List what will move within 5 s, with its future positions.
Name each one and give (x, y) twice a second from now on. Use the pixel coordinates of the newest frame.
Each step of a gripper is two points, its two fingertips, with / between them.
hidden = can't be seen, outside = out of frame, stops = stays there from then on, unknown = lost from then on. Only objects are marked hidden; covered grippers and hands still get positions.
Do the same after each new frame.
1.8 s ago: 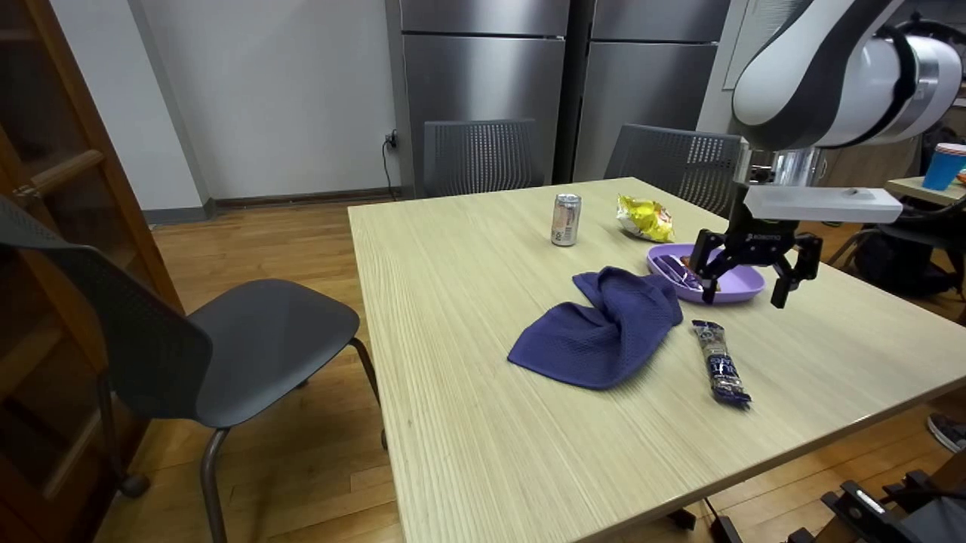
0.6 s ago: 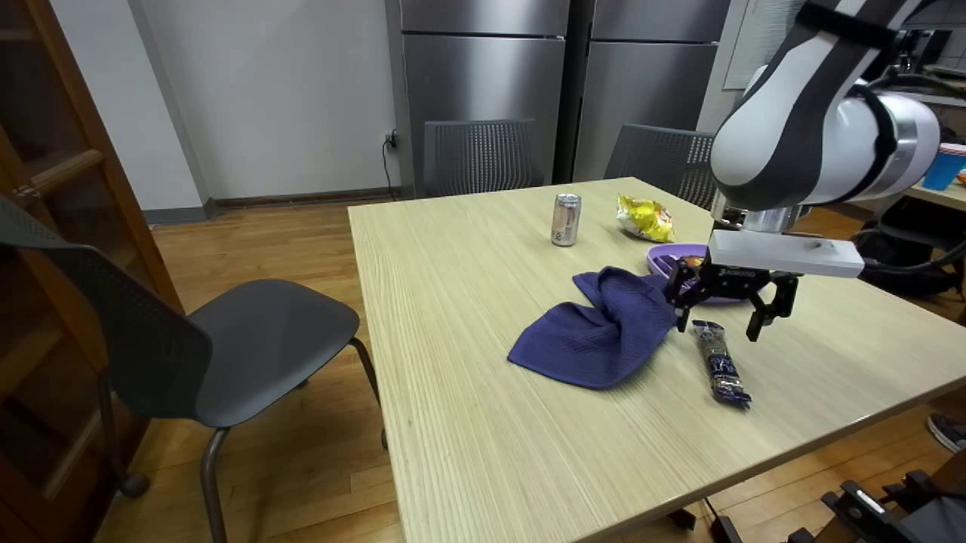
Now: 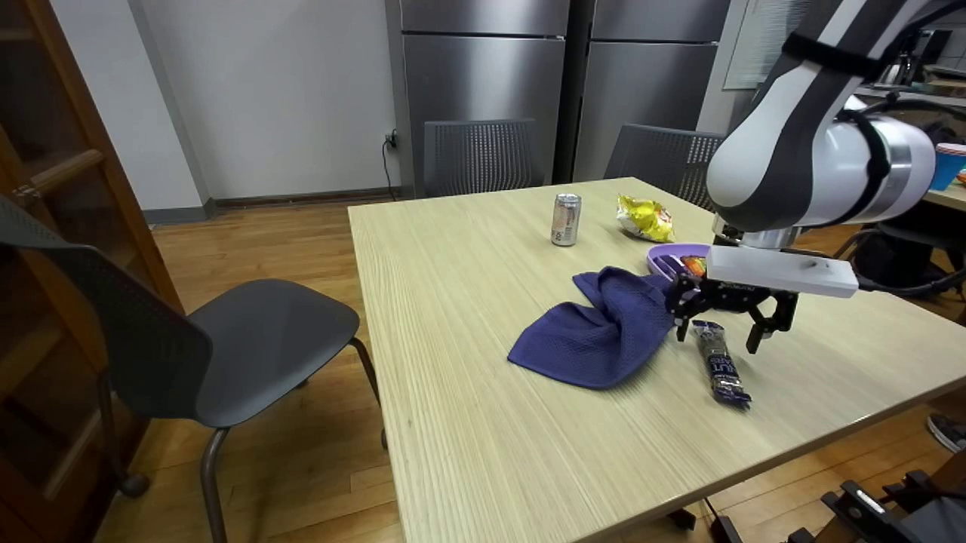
dark wrapped snack bar: (720, 363) (722, 364) (723, 365) (727, 359) (736, 339) (742, 310) (746, 284) (744, 265) (731, 262) (724, 262) (720, 266)
gripper: (747, 347)/(683, 339) (739, 353)/(691, 346) (724, 354)/(705, 352) (728, 350)/(710, 347) (735, 330)/(717, 327) (741, 304)/(724, 302) (744, 275)/(728, 273) (741, 256)/(726, 255) (728, 253)/(714, 253) (722, 255)/(709, 255) (717, 258)/(704, 259)

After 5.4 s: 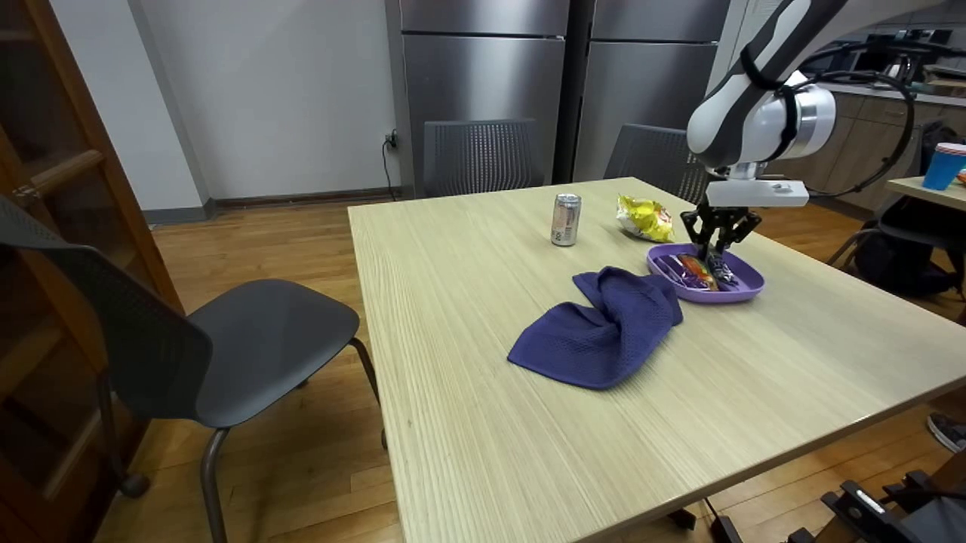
gripper: (715, 259)/(703, 259) (717, 259)/(704, 260) (729, 257)/(700, 259) (740, 252)/(695, 256) (742, 245)/(696, 248) (742, 239)/(695, 242) (737, 236)/(690, 238) (741, 239)/(692, 242) (744, 243)/(695, 246) (744, 245)/(695, 247) (730, 248)/(684, 252)

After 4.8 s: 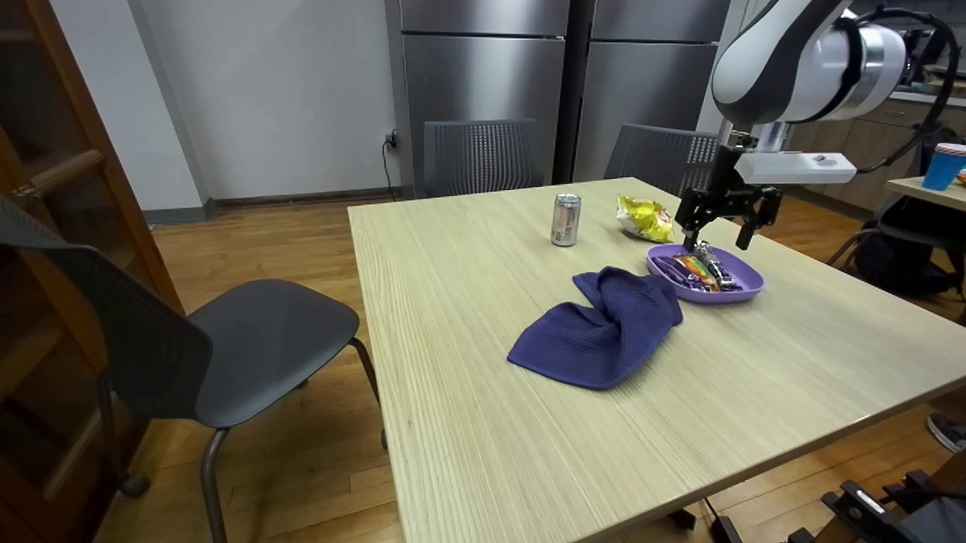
gripper: (737, 246)/(690, 250) (717, 249)/(674, 253) (702, 257)/(663, 257) (705, 267)/(670, 266) (704, 281)/(674, 279) (700, 300)/(675, 298) (688, 307)/(665, 306) (669, 307)/(648, 305) (654, 307)/(633, 304) stops

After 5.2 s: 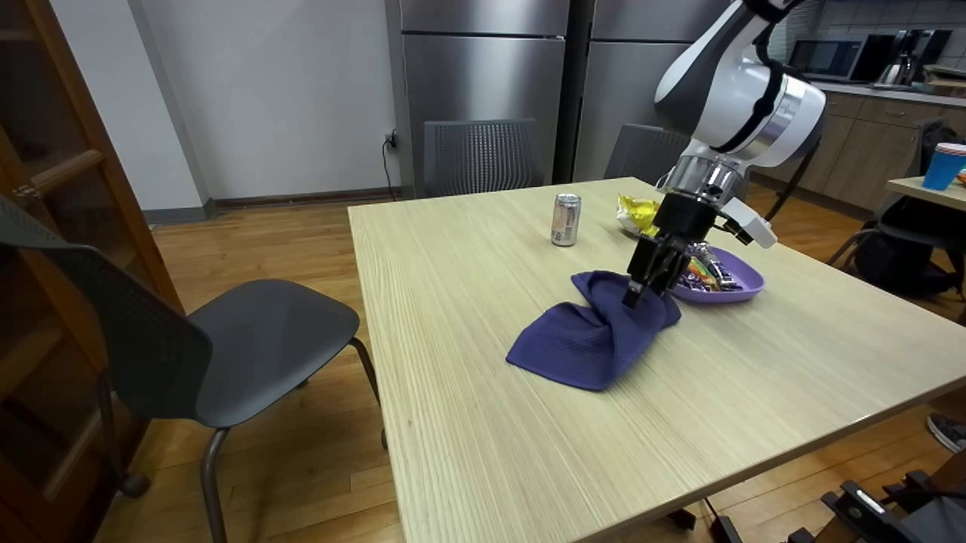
dark blue towel: (596, 332) (593, 333) (594, 329) (598, 319) (623, 312) (642, 303) (652, 292) (666, 284) (675, 276) (687, 268) (695, 264)
gripper: (645, 309)/(631, 307) (639, 311)/(637, 311) (643, 306)/(642, 305) (643, 276)/(643, 276) (666, 266)/(666, 266) (685, 252)/(684, 252) (686, 239)/(685, 239) (700, 231)/(699, 231) (710, 228)/(709, 228) (723, 221)/(721, 221) (734, 216)/(733, 216)

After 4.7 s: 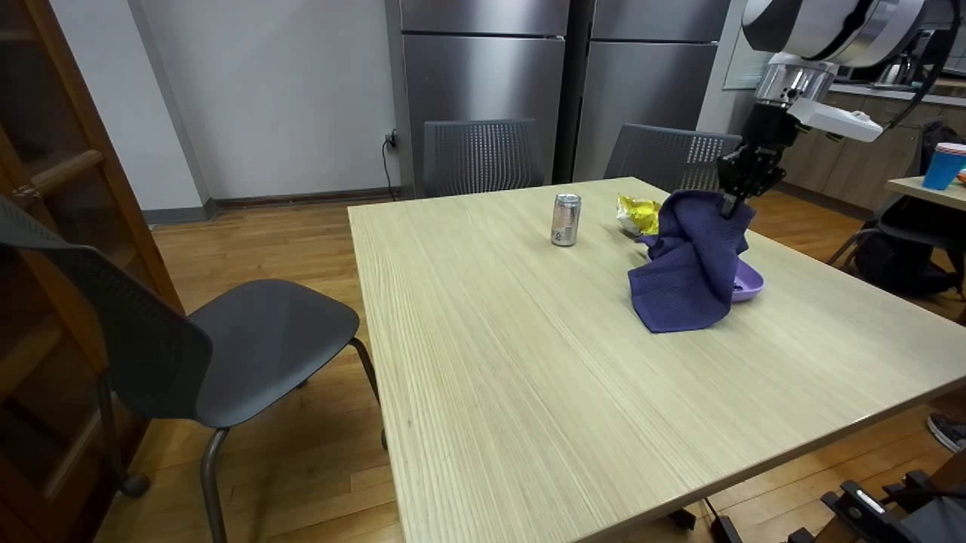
gripper: (729, 217)/(727, 217) (738, 216)/(736, 216) (746, 214)/(745, 214) (750, 226)/(744, 226) (768, 224)/(738, 224) (775, 225)/(733, 226) (771, 246)/(726, 241) (778, 268)/(730, 253) (776, 275)/(729, 251) (770, 272)/(724, 247) (758, 272)/(726, 253)

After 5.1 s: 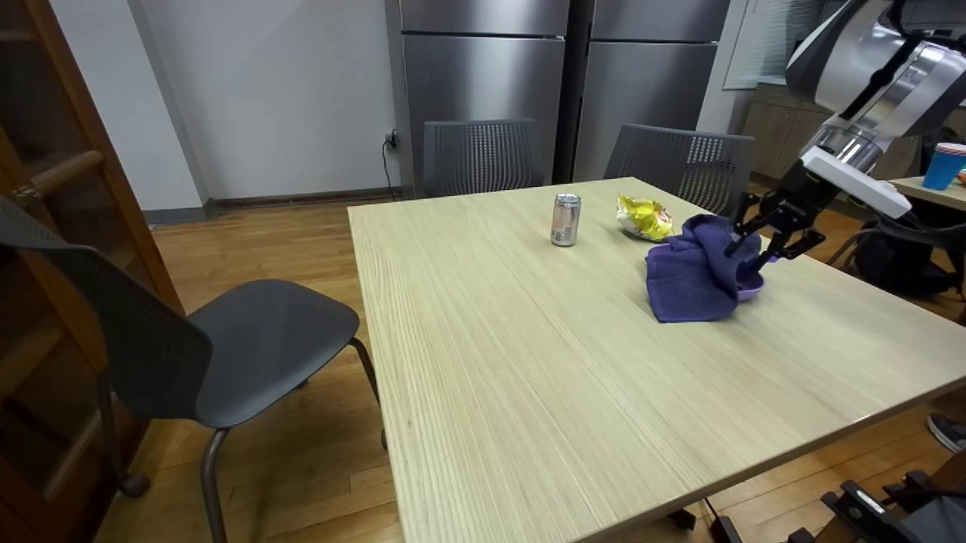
dark blue towel: (703, 270) (703, 270) (703, 270) (705, 268) (714, 265) (738, 274) (761, 282) (783, 290) (782, 292) (778, 295) (774, 297)
gripper: (753, 271)/(729, 256) (740, 264)/(739, 263) (740, 259)/(740, 259) (753, 241)/(753, 240) (792, 230)/(791, 230) (830, 225)/(829, 225) (868, 227)/(867, 227) (888, 231)/(887, 231) (883, 238)/(882, 237) (892, 242)/(870, 235) (905, 239)/(847, 221)

